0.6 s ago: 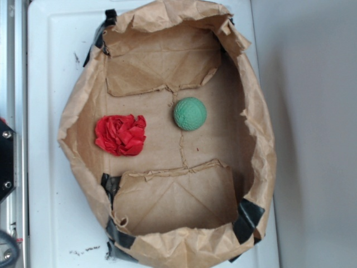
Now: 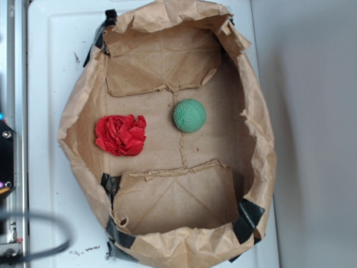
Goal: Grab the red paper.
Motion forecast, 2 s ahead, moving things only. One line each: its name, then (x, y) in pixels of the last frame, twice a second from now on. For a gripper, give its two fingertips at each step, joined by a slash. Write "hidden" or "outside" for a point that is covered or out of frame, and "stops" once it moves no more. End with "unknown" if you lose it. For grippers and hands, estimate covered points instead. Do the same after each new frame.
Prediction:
crumpled red paper: (120, 135) (120, 135) (120, 135) hidden (105, 121)
black robot gripper: outside (135, 79)/(134, 146) (119, 96)/(117, 155) (122, 113)/(117, 154) (103, 106)/(97, 132)

